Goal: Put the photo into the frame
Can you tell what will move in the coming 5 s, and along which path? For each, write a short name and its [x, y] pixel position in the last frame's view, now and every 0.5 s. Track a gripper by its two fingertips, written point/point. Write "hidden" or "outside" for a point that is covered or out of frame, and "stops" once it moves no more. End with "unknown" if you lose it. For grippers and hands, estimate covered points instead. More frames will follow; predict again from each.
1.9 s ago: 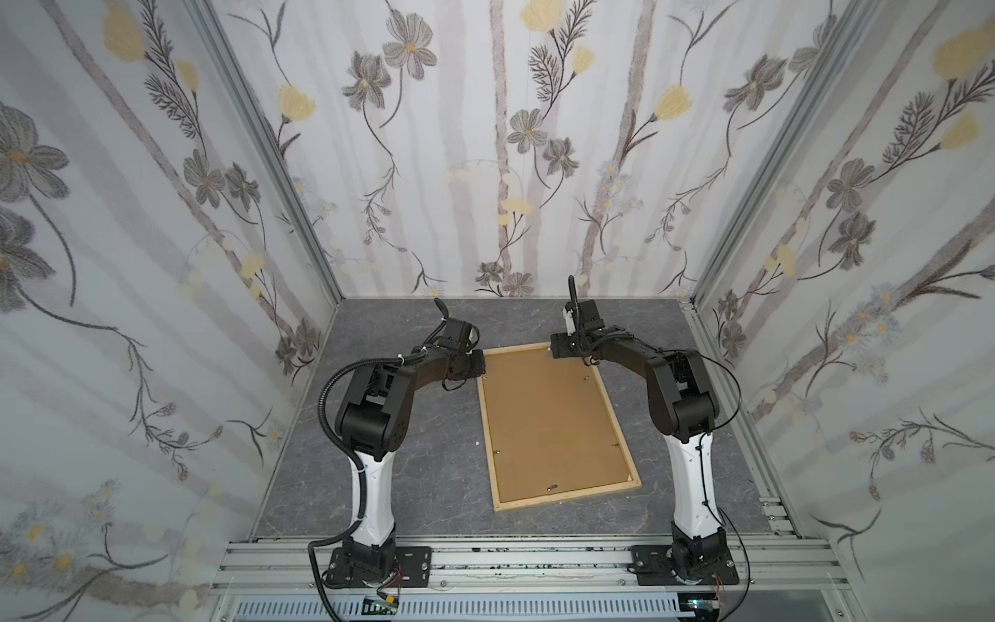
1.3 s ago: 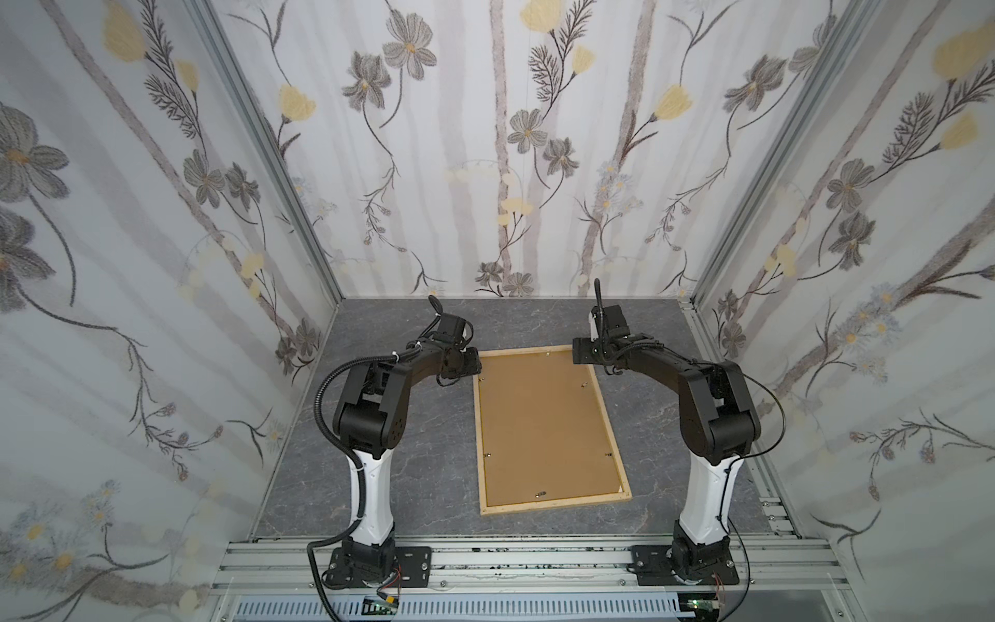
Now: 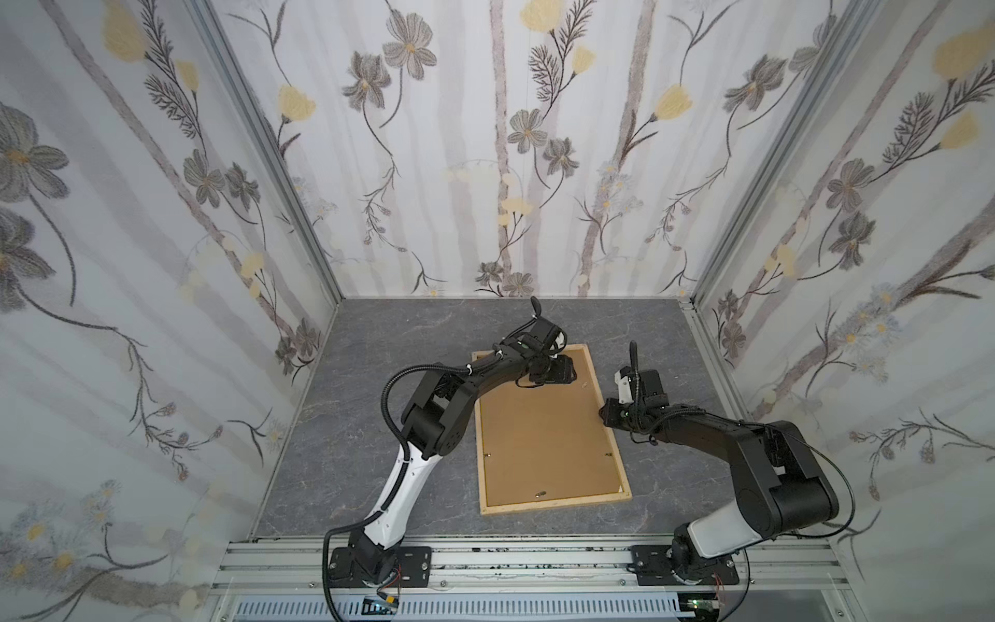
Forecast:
robot's left gripper: [561, 375]/[578, 376] [577, 379]/[591, 379] [587, 385]/[600, 386] [572, 375]/[585, 374] [576, 379]/[588, 379] [582, 382]/[595, 382] [586, 381]/[598, 381] [575, 371]/[595, 371] [498, 385]/[521, 380] [454, 405]/[478, 394] [446, 413]/[470, 401]

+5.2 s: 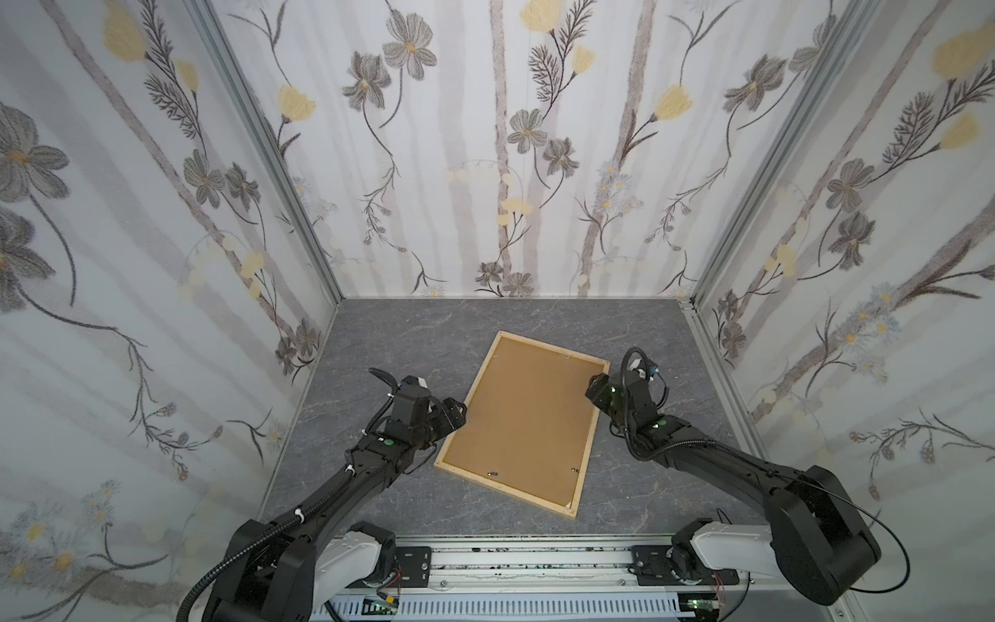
robot's left gripper: [442, 420]/[465, 407] [450, 454]/[475, 440] [466, 439]/[489, 425] [450, 440]/[475, 426] [444, 461]/[470, 446] [436, 475]/[463, 459] [444, 472]/[471, 457] [452, 430]/[478, 416] [450, 420]/[477, 409] [442, 406]/[465, 391] [444, 394]/[457, 386]
robot's right gripper: [594, 377]/[615, 394] [571, 322]/[592, 330] [582, 350]/[602, 357] [589, 360]/[608, 367] [592, 365]/[611, 372] [593, 367]/[612, 374] [594, 369]/[613, 375] [605, 393]/[624, 399] [604, 421]/[624, 427] [586, 390]/[610, 394] [505, 392]/[525, 374]

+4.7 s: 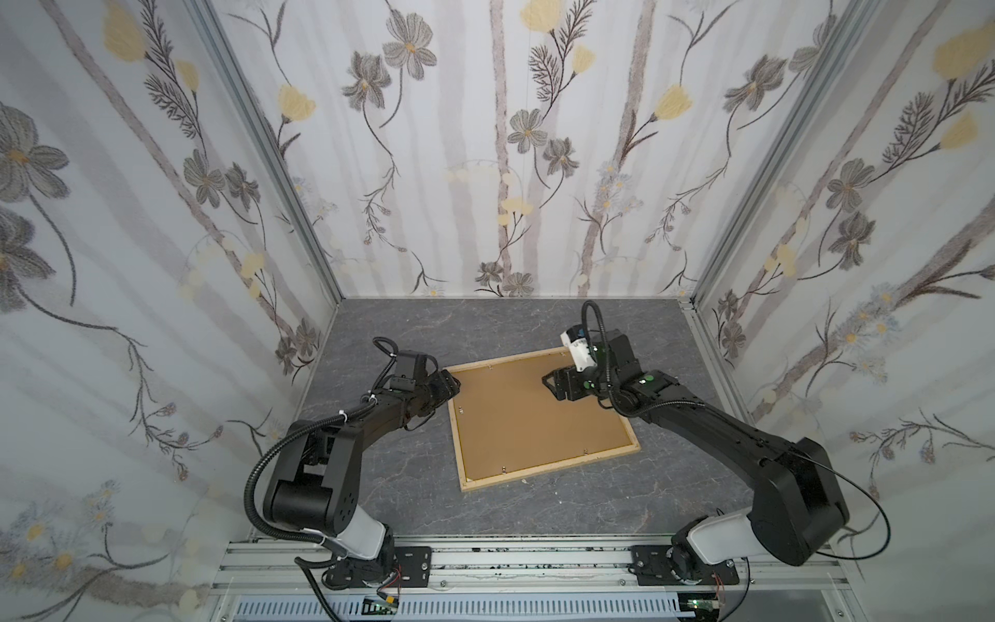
robot's left gripper: [440, 395]/[459, 382] [449, 391]/[457, 386] [462, 378]/[466, 376] stops
robot's right gripper: [543, 379]/[567, 371] [494, 398]/[512, 377] [491, 396]/[505, 374] [482, 397]/[494, 373] [478, 394]/[490, 371] [470, 396]/[483, 373] [470, 393]/[484, 370] [469, 390]/[485, 370] [476, 390]/[494, 370] stops

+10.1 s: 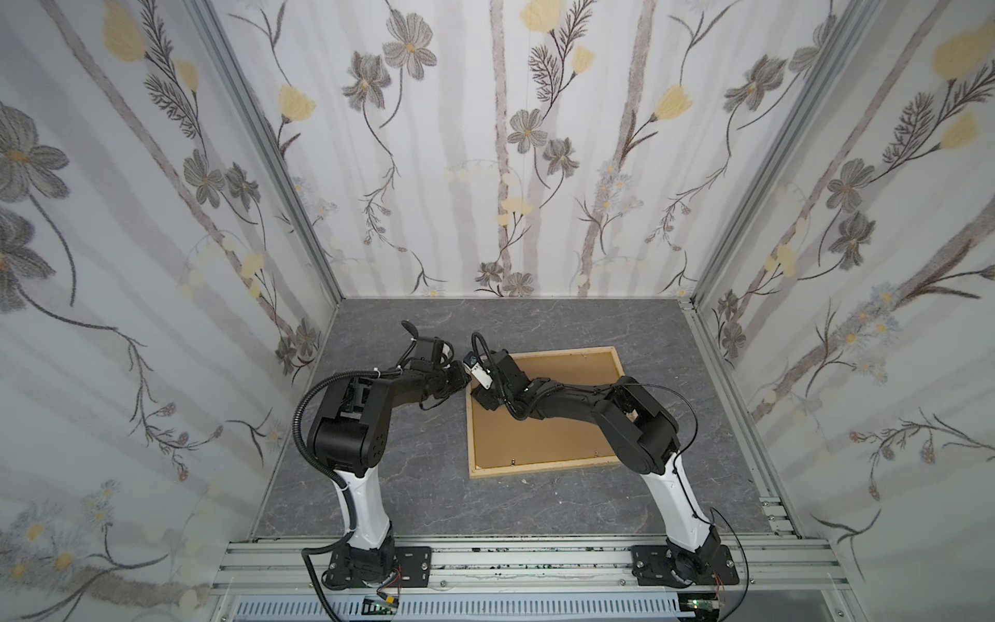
robot's right gripper: [474, 396]/[490, 377] [476, 397]/[490, 377] [481, 404]/[498, 391] [485, 381]/[497, 375] [479, 386]/[480, 385] [473, 392]/[473, 392] [477, 399]/[477, 399] [480, 396]/[485, 391] [475, 391]/[476, 390] [475, 395]/[476, 392] [476, 397]/[486, 386]

